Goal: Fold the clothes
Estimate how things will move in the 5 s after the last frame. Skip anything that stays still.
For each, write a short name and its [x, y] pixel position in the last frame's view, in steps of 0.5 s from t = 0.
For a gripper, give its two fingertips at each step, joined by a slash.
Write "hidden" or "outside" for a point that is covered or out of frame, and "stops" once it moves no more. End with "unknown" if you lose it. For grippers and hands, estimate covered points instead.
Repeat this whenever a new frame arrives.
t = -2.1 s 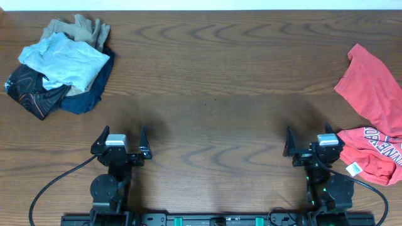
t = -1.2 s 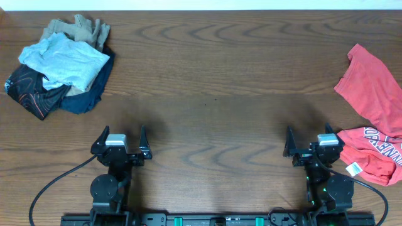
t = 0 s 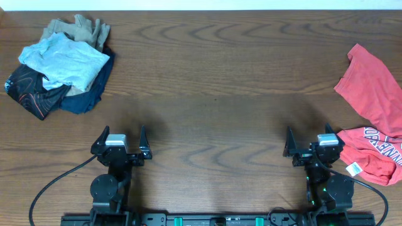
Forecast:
red soccer T-shirt: [379, 119] [379, 119] [379, 119] [379, 119] [378, 119] [378, 119] [376, 119] [365, 115] [335, 110] [328, 109] [328, 109]
robot's left gripper: [111, 127]/[144, 127] [111, 127]/[144, 127] [112, 128]/[144, 127] [112, 117]/[144, 115] [119, 111]/[150, 109] [119, 110]/[150, 108] [119, 110]/[150, 107] [119, 110]/[150, 107] [119, 110]/[150, 107] [119, 109]/[150, 107] [131, 97]/[160, 96]
robot's right gripper: [288, 128]/[323, 125] [289, 128]/[323, 125] [288, 128]/[321, 126] [288, 125]/[321, 124] [296, 116]/[329, 121] [330, 135]/[357, 146] [332, 137]/[346, 143] [309, 129]/[312, 130] [233, 109]/[237, 108] [235, 115]/[251, 113] [294, 116]/[316, 121]

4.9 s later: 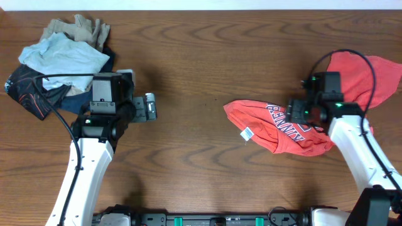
red soccer T-shirt: [328, 109] [327, 108] [327, 108] [322, 107] [293, 102] [265, 96] [259, 95] [259, 95] [259, 95] [251, 95] [238, 94]
robot's left gripper: [124, 102]/[155, 100] [178, 99]/[202, 104] [217, 109]/[239, 115] [233, 111]/[234, 111] [166, 77]/[174, 74] [168, 107]/[183, 101] [202, 114]/[218, 112] [199, 107]/[203, 107] [194, 100]/[213, 99] [196, 100]/[197, 100] [139, 95]/[163, 85]
robot's right gripper: [288, 113]/[309, 116] [305, 121]/[328, 128] [305, 128]/[328, 135] [307, 127]/[331, 135] [318, 119]/[342, 130] [319, 120]/[342, 131] [316, 121]/[340, 131] stops

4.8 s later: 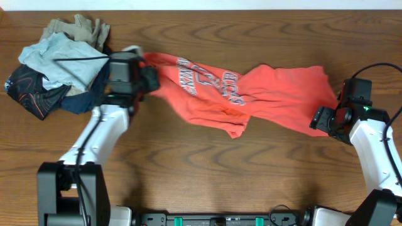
red soccer T-shirt: [239, 94] [236, 94] [234, 94] [232, 96] [227, 101] [223, 105] stops
robot's left gripper: [144, 76]/[156, 71] [164, 111]/[188, 103] [191, 126]/[215, 117] [197, 126]/[198, 125] [145, 145]/[145, 145] [139, 145]/[139, 144] [139, 145]/[140, 144] [140, 145]/[148, 139] [146, 148]/[158, 138] [159, 137]/[159, 136] [152, 125]/[153, 125]
robot's right gripper: [316, 122]/[340, 133] [316, 122]/[340, 133] [315, 123]/[340, 134] [315, 123]/[341, 134] [311, 130]/[336, 139] [316, 133]/[338, 145] [323, 130]/[327, 132] [325, 133]/[326, 133] [325, 133]/[327, 134] [325, 134]/[327, 135] [322, 141]/[322, 141]

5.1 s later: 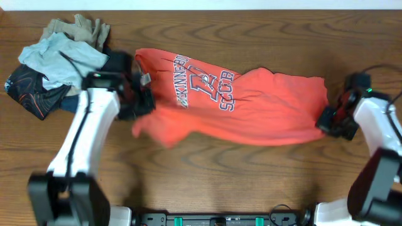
red soccer T-shirt: [227, 104] [232, 81] [237, 71] [240, 59] [242, 34] [243, 40] [244, 46] [248, 35] [246, 47] [246, 55] [248, 54]
robot's left gripper: [150, 107]/[150, 107] [115, 45]/[116, 44] [88, 12]/[89, 12] outside outside [133, 9]/[133, 8] [137, 45]/[138, 45] outside outside outside outside
robot's right gripper: [325, 130]/[325, 130] [363, 75]/[363, 75] outside [377, 18]/[377, 18] outside [384, 37]/[384, 37] [362, 79]/[362, 79] outside outside outside outside

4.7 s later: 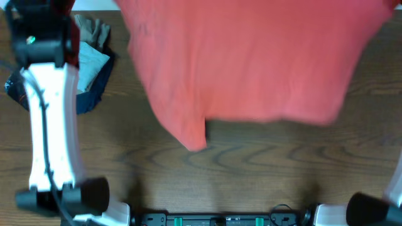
red soccer T-shirt: [248, 47] [247, 59] [247, 72] [245, 84] [240, 96] [238, 100] [237, 102] [239, 100] [242, 95] [243, 92] [244, 90]
robot's left gripper: outside outside [133, 25]/[134, 25] [135, 86]/[136, 85] [138, 131]/[139, 131] [133, 138]/[134, 138] [131, 137]/[132, 136] [132, 134]/[132, 134] [146, 101]/[147, 100] [158, 88]/[159, 88] [145, 79]/[157, 75]
robot's right gripper: outside outside [390, 56]/[390, 56] [372, 112]/[372, 112] [352, 145]/[352, 145] [347, 147]/[347, 147] [337, 149]/[337, 149] [338, 150]/[338, 150] [341, 148]/[341, 148] [342, 137]/[342, 137] [337, 116]/[346, 122]

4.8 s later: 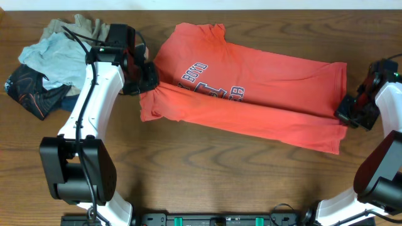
red soccer T-shirt: [244, 90] [244, 90] [244, 90] [245, 91] [254, 94] [256, 95] [248, 100] [242, 104] stops
robot's left gripper: [154, 84]/[154, 84] [143, 82]/[157, 77] [144, 99]/[159, 94] [141, 114]/[156, 110] [142, 118]/[157, 114] [155, 121]/[156, 120] [136, 136]/[141, 134] [128, 123]/[141, 118] [143, 110]/[158, 109] [163, 121]/[177, 123] [172, 131]/[186, 135]
robot's right gripper: [342, 123]/[342, 123] [336, 117]/[346, 123] [326, 135]/[335, 141] [333, 142]/[335, 143] [349, 143]/[352, 146] [349, 143]/[352, 145] [356, 143]/[358, 145] [350, 144]/[357, 148] [343, 128]/[349, 132] [335, 131]/[342, 135] [335, 131]/[342, 136]

